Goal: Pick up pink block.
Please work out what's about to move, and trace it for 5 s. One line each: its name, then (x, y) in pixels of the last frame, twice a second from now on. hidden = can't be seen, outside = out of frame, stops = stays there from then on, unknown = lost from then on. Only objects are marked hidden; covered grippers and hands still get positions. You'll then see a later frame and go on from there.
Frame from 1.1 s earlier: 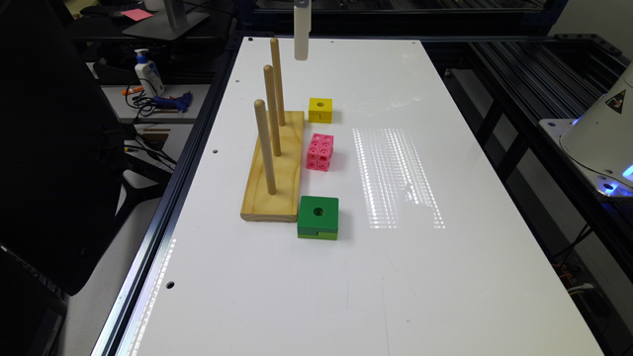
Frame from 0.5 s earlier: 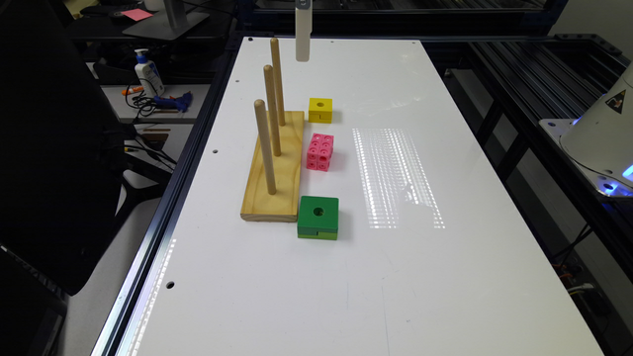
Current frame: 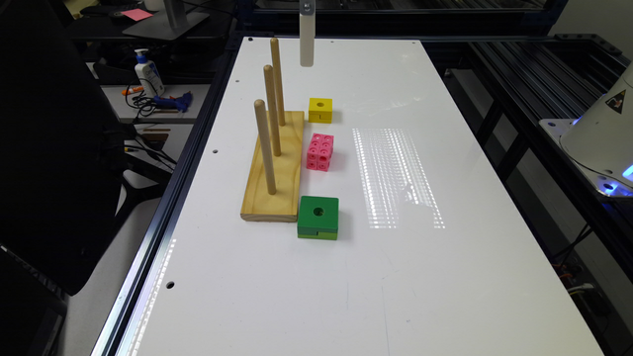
gripper: (307, 43) (325, 44) (334, 41) (338, 71) (338, 81) (333, 95) (330, 101) (327, 113) (322, 137) (311, 141) (312, 138)

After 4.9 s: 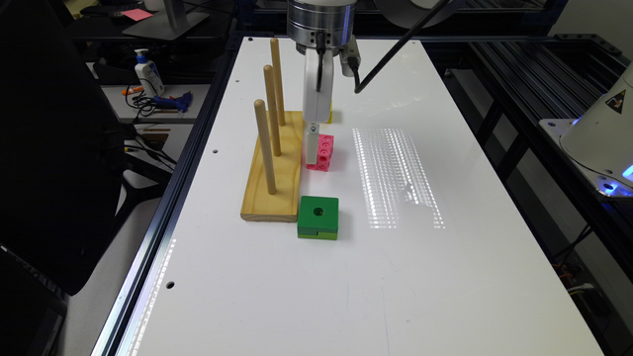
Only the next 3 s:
pink block: (319, 152) (319, 152) (319, 152) (321, 153) (323, 154) (322, 147) (323, 126)
gripper: (312, 138) (314, 141) (316, 149) (317, 155) (316, 156) (315, 150) (314, 129)

